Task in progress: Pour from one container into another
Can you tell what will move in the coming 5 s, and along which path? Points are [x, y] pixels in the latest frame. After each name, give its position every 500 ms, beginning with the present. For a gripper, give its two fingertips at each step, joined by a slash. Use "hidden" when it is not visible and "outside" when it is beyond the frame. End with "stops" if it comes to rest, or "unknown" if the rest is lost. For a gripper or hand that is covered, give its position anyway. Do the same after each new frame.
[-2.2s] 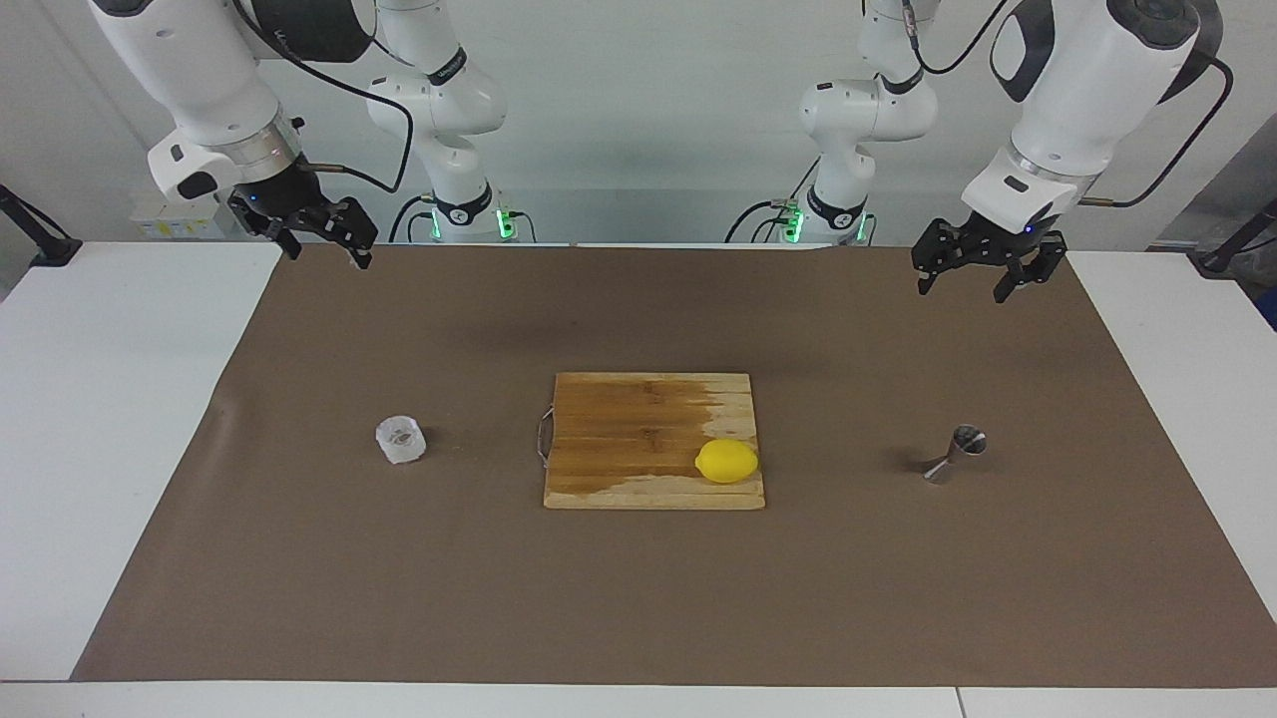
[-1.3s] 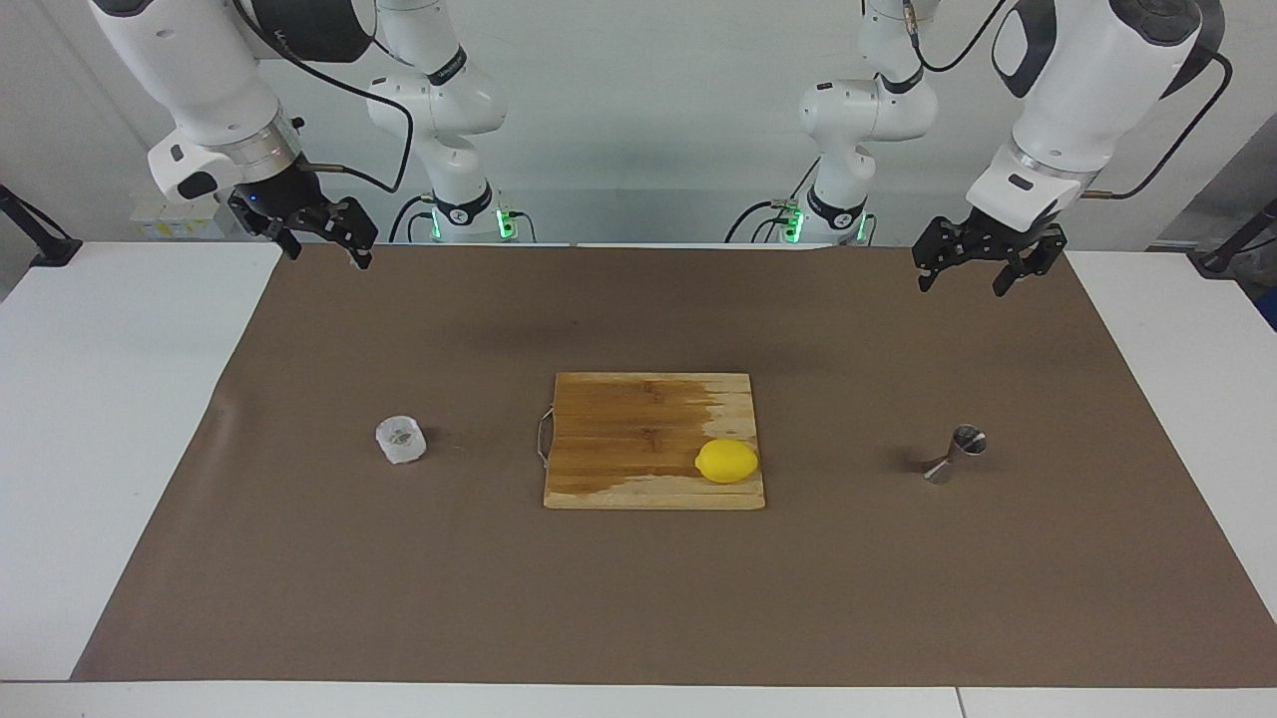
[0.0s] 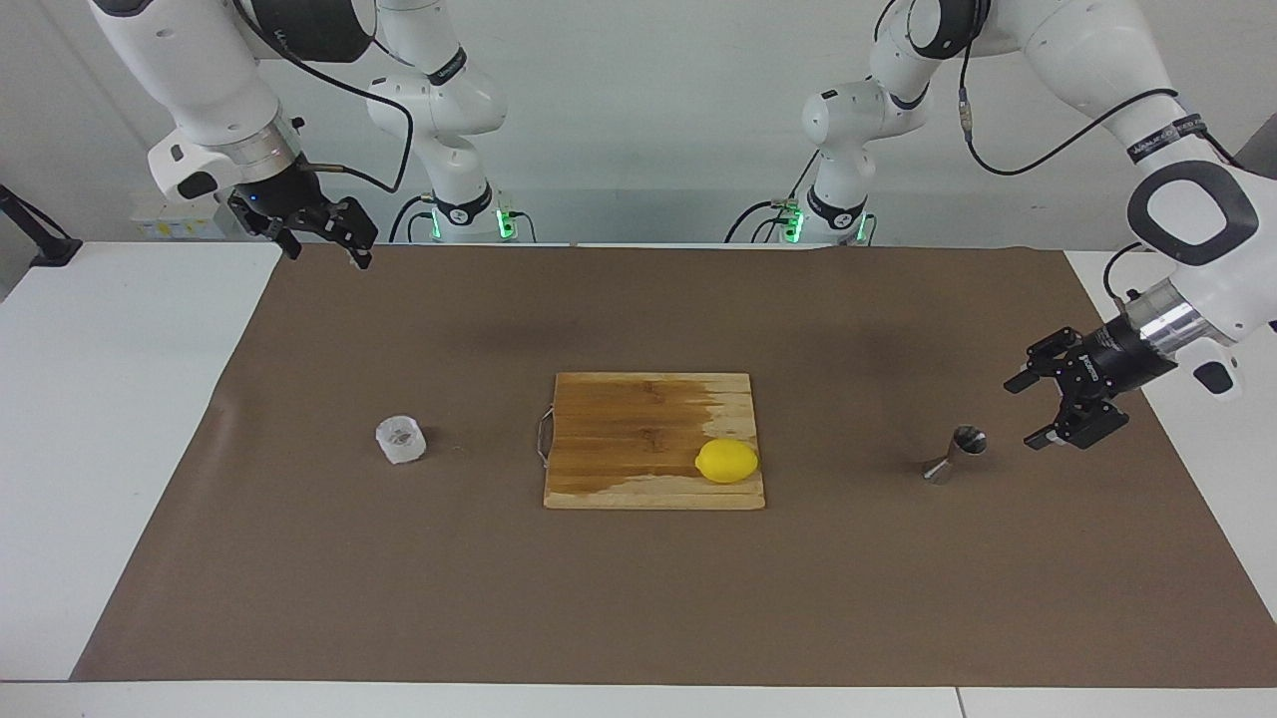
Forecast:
metal jigger: [956, 453] [956, 453] [956, 453] [956, 453] [956, 453] [956, 453] [950, 446] [929, 431] [832, 402] [729, 383] [683, 377]
robot's left gripper: [1045, 459]/[1017, 405] [1064, 500]/[1028, 444] [1031, 506]/[997, 452] [994, 500]/[963, 450] [977, 489]/[946, 440] [956, 478]/[928, 435] [948, 466]/[940, 454] [923, 448]/[916, 436] [824, 416]/[820, 403] [701, 397]/[699, 384] [646, 399]/[645, 386]

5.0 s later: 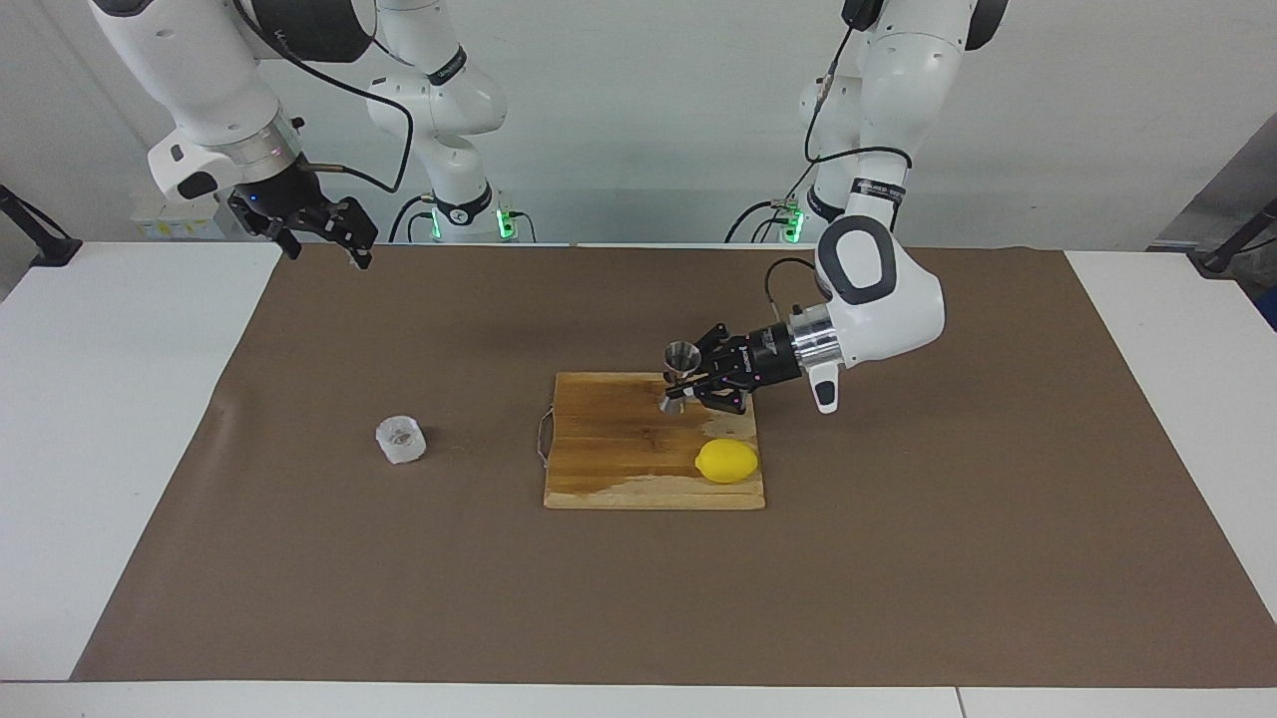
metal jigger: [678, 377] [648, 400] [645, 411] stops
robot's left gripper: [645, 401]/[643, 388] [639, 416]/[637, 404] [636, 426]/[634, 413] [628, 422]/[626, 410] [635, 428]/[632, 409] [660, 434]/[657, 386] [703, 412]/[714, 372] [789, 396]/[816, 371] [846, 371]/[894, 358] [919, 343]/[978, 346] [961, 303]/[1030, 306]
robot's right gripper: [298, 254]/[364, 263] [298, 254]/[364, 263] [298, 254]/[364, 263] [298, 254]/[364, 263] [298, 254]/[364, 263] [298, 254]/[364, 263] [298, 253]/[363, 262] [291, 260]/[361, 252] [261, 318]/[320, 281] [285, 391]/[325, 343] [328, 439]/[361, 390]

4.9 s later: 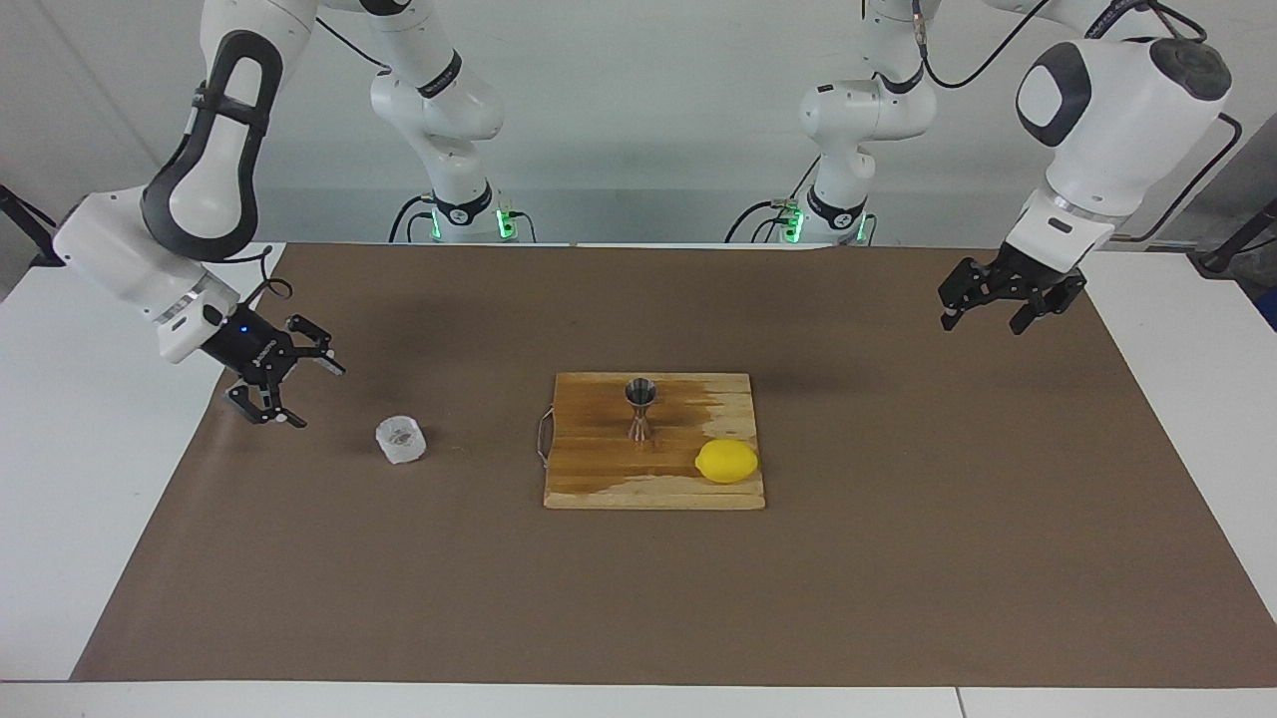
small translucent white cup: [401, 439] [401, 439] [401, 439] [400, 439] [417, 432] [462, 417] [515, 404] [566, 385] [586, 378] [594, 378] [604, 380]
robot's left gripper: [959, 313]/[1025, 316] [945, 281]/[1014, 286] stops
robot's right gripper: [318, 434]/[352, 385] [362, 462]/[388, 415] [394, 467]/[414, 419] [410, 459]/[419, 434] [423, 458]/[431, 433] [471, 437]/[479, 409] [511, 427]/[517, 400] [570, 408]/[574, 383] [592, 399]/[592, 376] [607, 395]/[602, 373] [611, 403]/[605, 381]

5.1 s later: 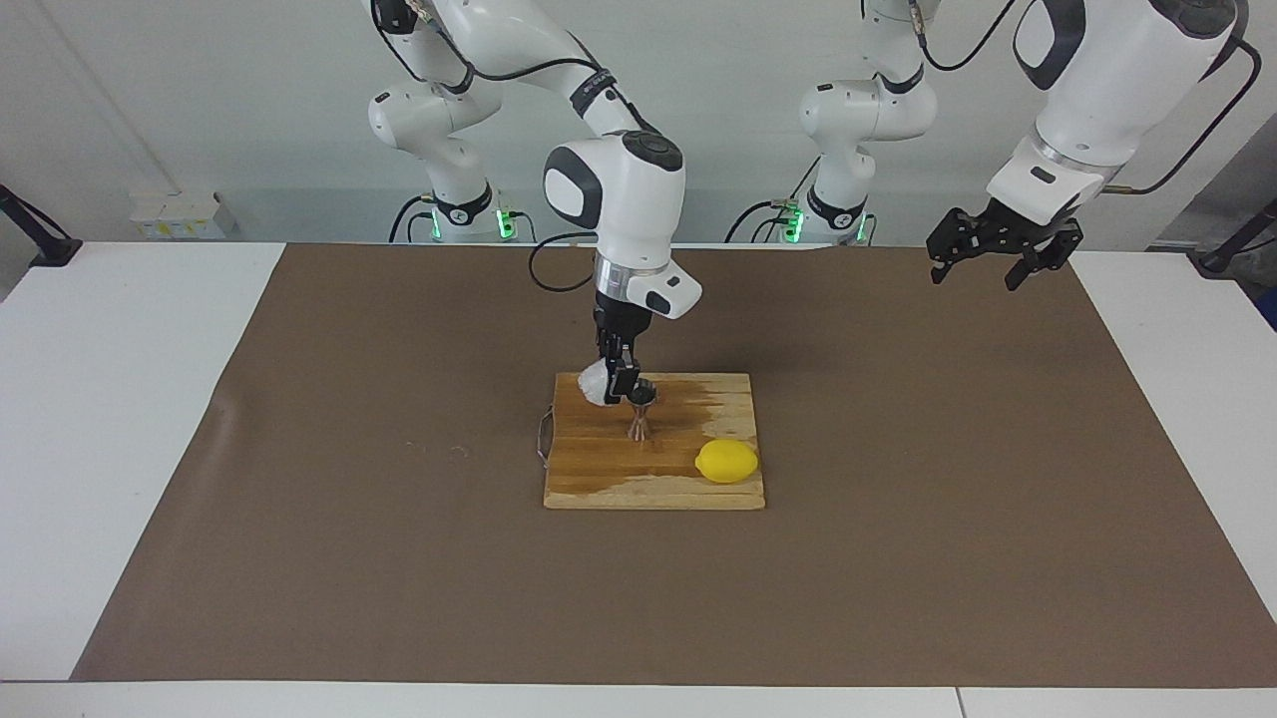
small translucent white cup: [607, 381] [609, 379] [615, 375] [612, 376] [610, 377] [586, 379] [521, 389] [462, 401] [448, 408] [430, 427] [433, 441]
robot's right gripper: [611, 403]/[605, 382] [613, 402]/[607, 382] [616, 398]/[609, 378] [616, 398]/[610, 378] [612, 398]/[610, 378] [595, 393]/[598, 370] [525, 418]/[533, 392] [450, 423]/[461, 398] [427, 430]/[434, 406] [441, 447]/[448, 415] [432, 435]/[446, 387]

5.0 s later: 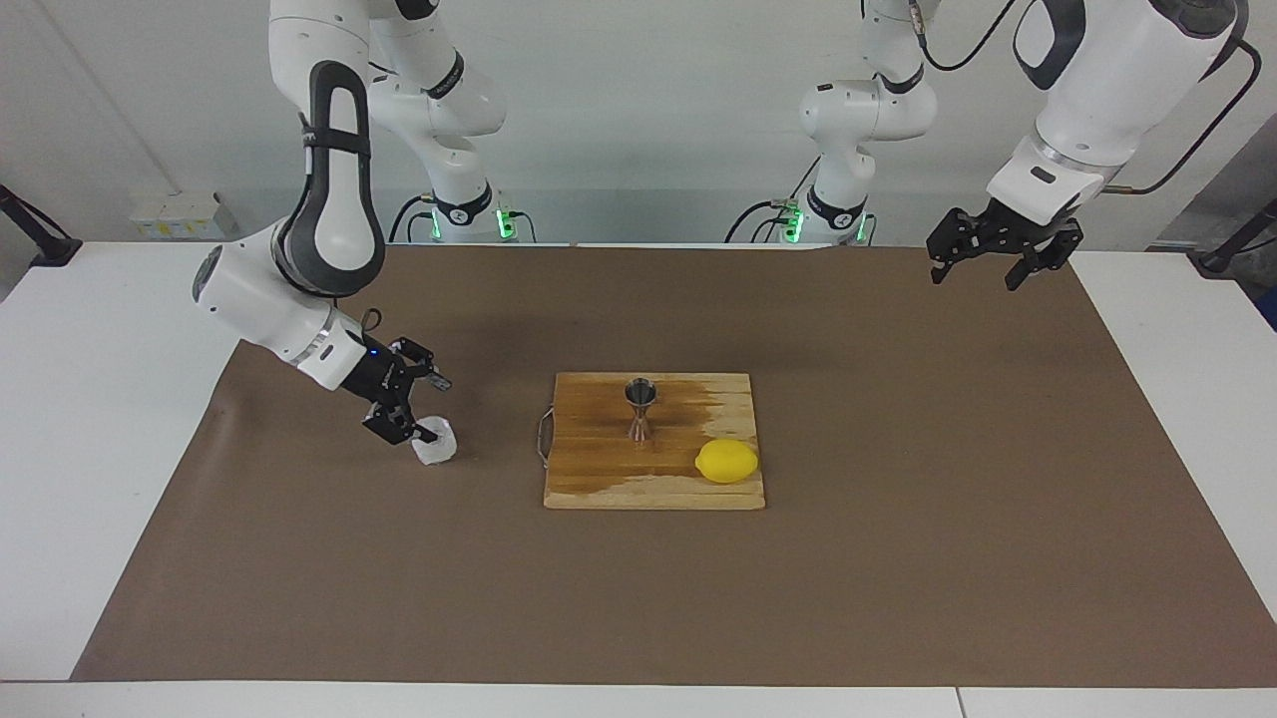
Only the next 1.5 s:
robot's right gripper: [434, 437]/[447, 389] [427, 415]/[453, 365] [409, 398]/[456, 361] [344, 303]/[409, 299]

